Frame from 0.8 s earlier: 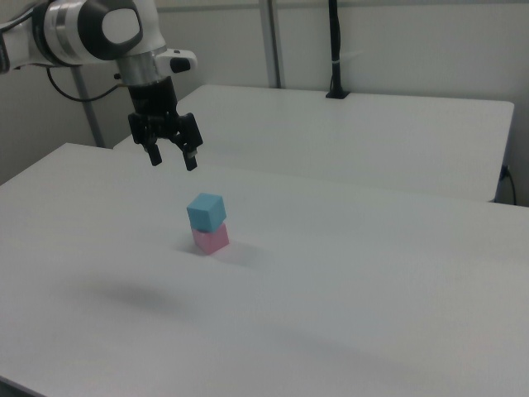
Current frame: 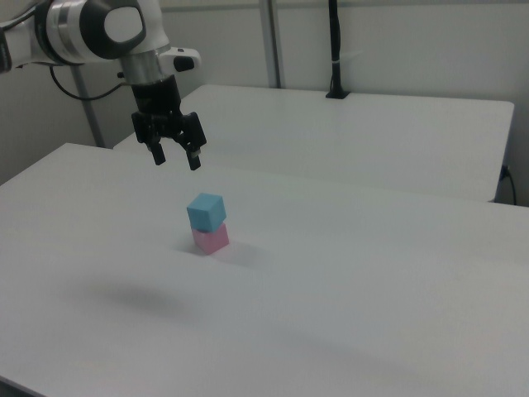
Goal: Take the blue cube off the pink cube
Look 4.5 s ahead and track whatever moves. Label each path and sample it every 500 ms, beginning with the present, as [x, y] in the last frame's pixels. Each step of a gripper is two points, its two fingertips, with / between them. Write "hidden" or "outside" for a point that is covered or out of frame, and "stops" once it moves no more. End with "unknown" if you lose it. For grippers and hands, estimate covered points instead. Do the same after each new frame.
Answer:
blue cube: [207, 213] [207, 213] [207, 213] [207, 213] [207, 213] [207, 213] [244, 227] [284, 242] [303, 252] [306, 257]
gripper: [193, 168]/[161, 164] [194, 167]/[159, 163] [218, 174]/[184, 170] [213, 199]/[182, 195] [212, 206]/[181, 202] [216, 211]/[186, 207] [221, 207]/[203, 205] [290, 231]/[269, 230] [317, 256]/[288, 254] [291, 211]/[255, 208]

